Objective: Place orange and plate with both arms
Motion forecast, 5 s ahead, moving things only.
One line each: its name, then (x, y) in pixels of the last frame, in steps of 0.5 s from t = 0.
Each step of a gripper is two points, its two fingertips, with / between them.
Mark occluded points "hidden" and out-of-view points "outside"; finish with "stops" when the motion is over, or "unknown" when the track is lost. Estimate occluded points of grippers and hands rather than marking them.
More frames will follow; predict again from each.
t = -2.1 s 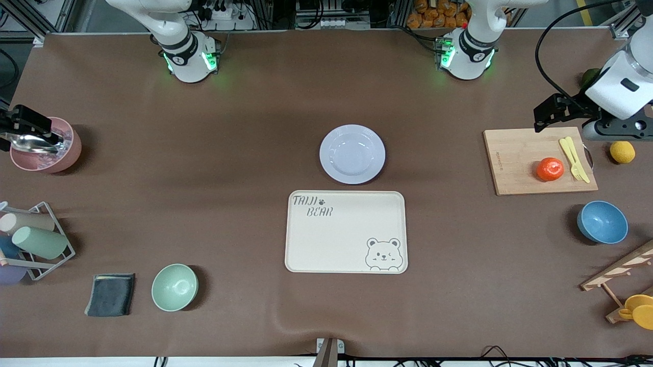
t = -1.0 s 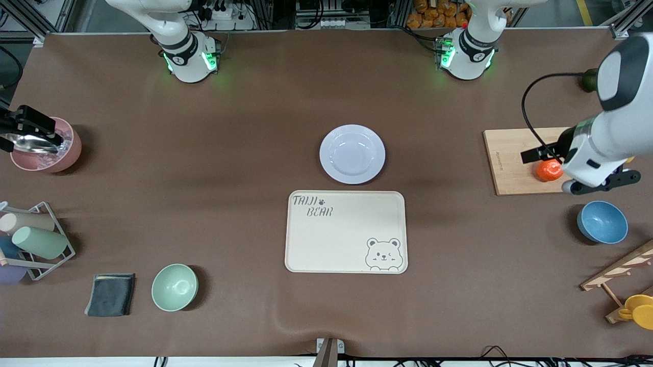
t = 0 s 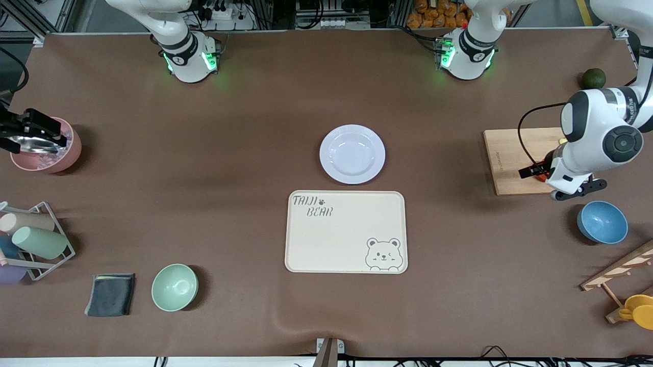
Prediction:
orange: (550, 169) (550, 169) (550, 169) (550, 169) (550, 169) (550, 172) (540, 182) (513, 193) (465, 200) (409, 205) (381, 207)
robot's left gripper: (526, 173)/(555, 164) (539, 173)/(566, 164) (545, 173)/(572, 163) (538, 176)/(564, 166) (536, 175)/(561, 166) (543, 176)/(562, 169) (530, 186)/(552, 179) (505, 199)/(527, 192) (438, 206)/(459, 198) (381, 215)/(400, 206) (365, 217)/(384, 209)
robot's right gripper: (20, 149)/(63, 143) (24, 151)/(66, 144) (27, 152)/(69, 146) (33, 153)/(74, 147) (35, 153)/(74, 147) (33, 152)/(72, 146) (36, 152)/(73, 147) (43, 155)/(79, 149) (47, 156)/(83, 150) (63, 158)/(95, 151) (112, 165)/(136, 159)

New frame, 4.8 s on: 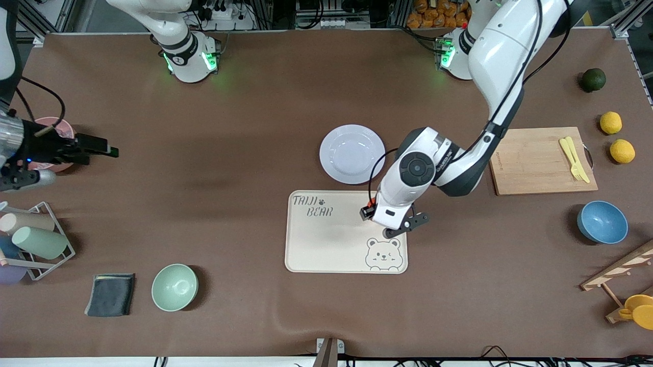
orange: (381, 207) hidden hidden hidden hidden hidden (353, 144) (353, 143) (353, 143) (353, 143) (353, 155)
robot's left gripper: (369, 217)/(388, 208) (361, 215)/(380, 207) (352, 188)/(370, 179) (344, 170)/(361, 160) (340, 166)/(362, 151) (345, 179)/(367, 163) (382, 210)/(408, 192) (426, 231)/(453, 213) (459, 224)/(490, 209) (495, 184)/(533, 179) (521, 149)/(563, 148)
robot's right gripper: (90, 160)/(117, 153) (130, 168)/(152, 162) (133, 168)/(155, 162) (171, 166)/(187, 163) (229, 164)/(239, 163) (262, 165)/(269, 163) (296, 163)/(301, 159) (304, 163)/(310, 160) (316, 161)/(322, 158) (321, 159)/(325, 157) (328, 157)/(328, 157)

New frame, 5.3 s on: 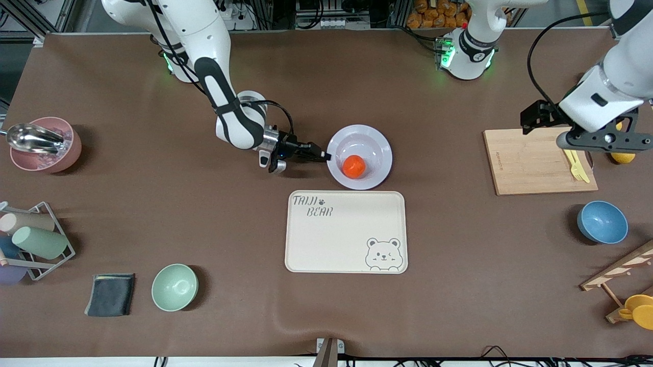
orange: (353, 166) (380, 164) (379, 191) (352, 224) (344, 236) stops
white plate: (359, 157) (369, 160) (367, 184) (352, 213) (348, 223) stops
robot's left gripper: (526, 132)/(570, 134) (526, 121)/(570, 126) stops
robot's right gripper: (330, 158)/(331, 157) (340, 157)/(340, 157) (339, 175)/(339, 175) (321, 207)/(321, 207) (319, 215)/(319, 215) (315, 217)/(317, 217) (313, 216)/(316, 217) (302, 219)/(305, 220) (290, 220)/(294, 222) (257, 223)/(264, 225) (213, 220)/(222, 221)

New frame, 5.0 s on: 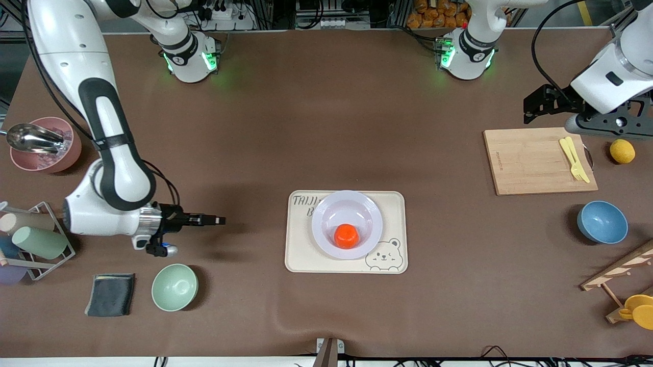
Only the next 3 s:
robot's right gripper: (215, 220)/(224, 221) (154, 217)/(169, 215) (98, 213)/(126, 207) (34, 180)/(73, 175) (28, 157)/(69, 152) stops

